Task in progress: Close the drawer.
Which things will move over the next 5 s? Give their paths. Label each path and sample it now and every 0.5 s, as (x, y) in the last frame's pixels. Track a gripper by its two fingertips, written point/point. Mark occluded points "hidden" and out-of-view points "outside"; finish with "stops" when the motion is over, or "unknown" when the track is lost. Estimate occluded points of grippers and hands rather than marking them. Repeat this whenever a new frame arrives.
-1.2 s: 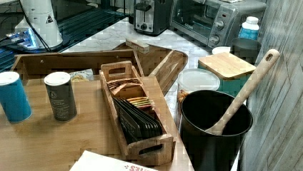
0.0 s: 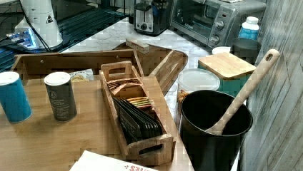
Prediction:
black robot gripper: (158, 14)/(160, 11) (146, 30)/(147, 28) (132, 42)/(134, 40) (116, 46)/(117, 45) (100, 51)/(101, 49) (95, 55)/(96, 53) (89, 59)/(91, 57) (90, 61)/(91, 58) (90, 66)/(91, 64) (91, 76)/(92, 73) (91, 86)/(92, 83)

